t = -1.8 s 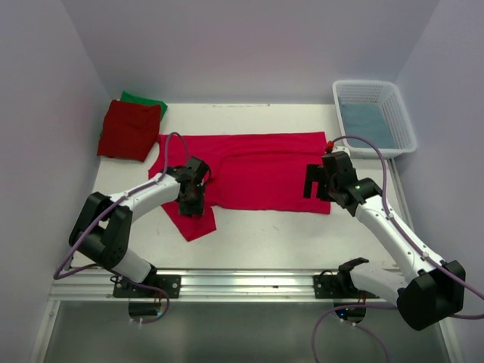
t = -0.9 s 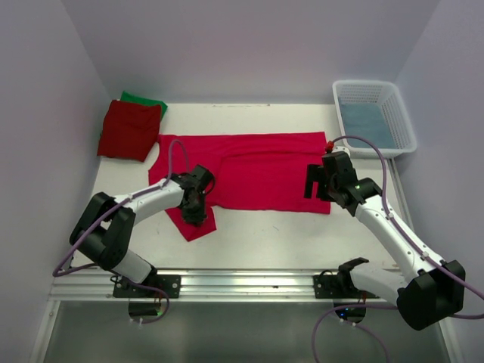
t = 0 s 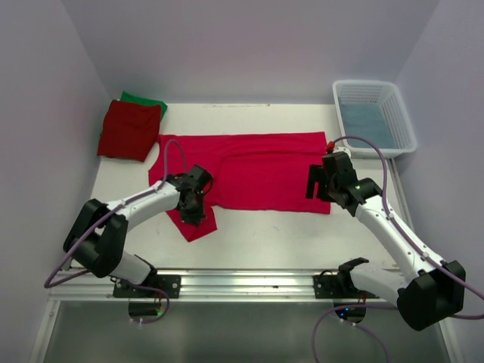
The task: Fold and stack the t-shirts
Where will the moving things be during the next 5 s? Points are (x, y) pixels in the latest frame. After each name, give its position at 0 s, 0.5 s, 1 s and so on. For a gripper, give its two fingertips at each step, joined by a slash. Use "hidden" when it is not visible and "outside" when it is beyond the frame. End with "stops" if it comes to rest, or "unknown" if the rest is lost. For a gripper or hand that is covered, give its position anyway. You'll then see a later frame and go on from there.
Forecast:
bright red t-shirt: (239, 175) (243, 172) (244, 172) (244, 172) (244, 172) (244, 172) (244, 172) (245, 175) (250, 175) (243, 186) (242, 184)
robot's left gripper: (198, 224)/(198, 224) (195, 197)/(195, 197) (193, 198)/(193, 198) (193, 199)/(193, 199) (194, 199)/(194, 199) (194, 199)/(194, 199) (193, 201)/(193, 201) (189, 198)/(189, 198) (163, 181)/(163, 181) (154, 190)/(154, 190) (150, 175)/(150, 175)
robot's right gripper: (310, 192)/(333, 193) (320, 209)/(345, 217) (328, 203)/(338, 211) (322, 205)/(330, 213) (323, 211)/(330, 219) (324, 212)/(331, 219) (327, 207)/(329, 209) (330, 210)/(330, 210) (339, 188)/(339, 188) (343, 185)/(343, 185) (334, 168)/(334, 168)

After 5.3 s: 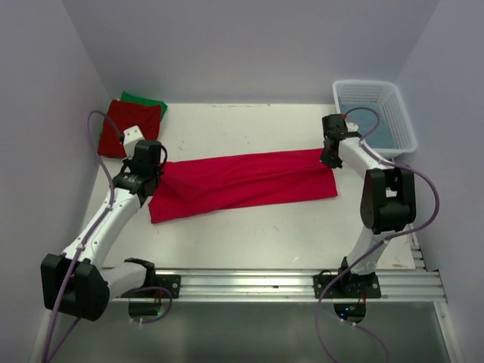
bright red t-shirt: (241, 183) (242, 182) (243, 180) (244, 179) (244, 179) (246, 181) (252, 184) (259, 188) (262, 189) (265, 188) (260, 190)
robot's left gripper: (146, 169)/(146, 169) (150, 161)/(150, 161) (151, 152)/(151, 152) (142, 153)/(166, 143) (172, 176)/(172, 176) (182, 192)/(182, 192) (185, 180)/(185, 180) (211, 143)/(211, 143) (223, 136)/(223, 136) stops
robot's right gripper: (330, 165)/(330, 165) (330, 166)/(330, 166) (334, 166)/(334, 166) (322, 156)/(342, 165) (320, 149)/(320, 149) (301, 175)/(301, 175) (302, 196)/(302, 196) (286, 239)/(286, 239) (254, 262)/(254, 262) (289, 214)/(289, 214) (302, 232)/(302, 232)

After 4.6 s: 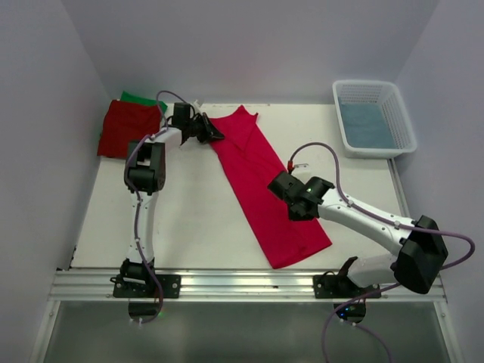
bright red t-shirt: (265, 188) (258, 191) (251, 194) (243, 196) stops
robot's left gripper: (224, 138)/(224, 138) (223, 138)/(223, 138) (222, 137)/(222, 137) (226, 135)/(226, 135) (224, 136)/(224, 136) (221, 135)/(228, 130) (233, 140)/(238, 135) (228, 138)/(234, 134) (227, 139)/(232, 136) (241, 137)/(242, 137) (247, 142)/(247, 142)
robot's right gripper: (300, 215)/(300, 215) (301, 237)/(301, 237) (286, 242)/(286, 242) (251, 262)/(251, 262) (236, 243)/(252, 236) (246, 204)/(269, 197) (263, 195)/(286, 190) (269, 197)/(291, 192) (270, 197)/(292, 193) (273, 198)/(293, 194) (275, 197)/(295, 194)

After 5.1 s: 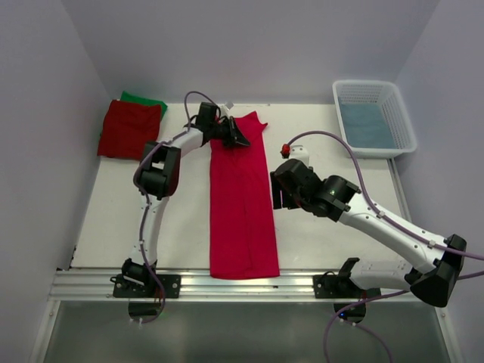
robot's left gripper: (250, 145)/(250, 145) (234, 142)/(245, 138) (219, 136)/(232, 133) (225, 142)/(235, 139) (231, 142)/(234, 141) (238, 140)/(238, 140) (245, 149)/(245, 149) (245, 152)/(253, 150) (227, 155)/(244, 154) (204, 229)/(222, 230) (203, 262)/(219, 260)
robot's right gripper: (276, 198)/(295, 194) (278, 197)/(297, 195) (278, 198)/(298, 195) (279, 198)/(298, 195) (281, 197)/(296, 195) (283, 197)/(295, 195) (283, 197)/(295, 195) (282, 198)/(297, 196) (278, 199)/(298, 197) (273, 236)/(287, 235) (271, 244)/(280, 244)

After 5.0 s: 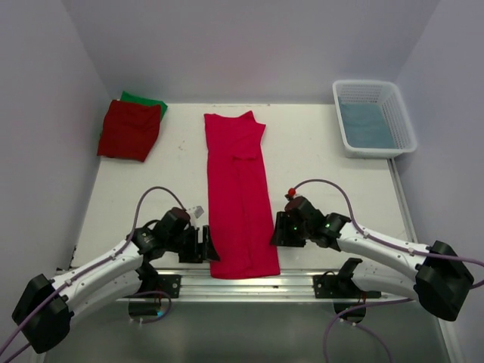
bright red t-shirt: (240, 197) (240, 197) (240, 197) (239, 191) (238, 185) (237, 179) (236, 170) (233, 165) (233, 164) stops
robot's left gripper: (203, 260)/(219, 259) (214, 269)/(229, 268) (220, 270)/(231, 268) (224, 270)/(224, 270) (222, 260)/(222, 260) (213, 230)/(213, 230) (211, 208)/(211, 208) (209, 187)/(209, 187) (196, 152)/(218, 148) (191, 133)/(205, 129) (230, 179)/(230, 179)
robot's right gripper: (270, 243)/(280, 243) (272, 256)/(279, 257) (268, 264)/(275, 265) (270, 268)/(270, 268) (265, 255)/(265, 255) (267, 226)/(267, 226) (266, 207)/(266, 207) (258, 181)/(258, 181) (245, 149)/(264, 148) (266, 153)/(273, 153) (265, 164)/(265, 164)

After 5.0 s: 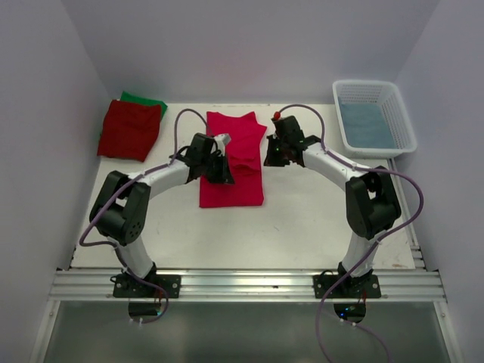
bright red t-shirt: (232, 161) (232, 160) (232, 156) (232, 156) (232, 156) (232, 156) (232, 159) (229, 179) (224, 195) (222, 192) (218, 171)
robot's left gripper: (233, 182)/(233, 182) (232, 172)/(232, 172) (235, 141)/(235, 141) (200, 162)/(217, 160) (193, 186)/(212, 184) (201, 189)/(218, 186) (210, 194)/(221, 193) (210, 218)/(211, 218) (200, 221)/(201, 220) (197, 204)/(197, 204) (189, 172)/(189, 172)
robot's right gripper: (265, 164)/(265, 164) (266, 171)/(266, 171) (267, 177)/(267, 177) (264, 178)/(271, 178) (260, 185)/(273, 185) (258, 192)/(266, 193) (256, 200)/(256, 200) (262, 217)/(262, 217) (265, 227)/(265, 227) (254, 191)/(254, 191) (242, 159)/(242, 159)

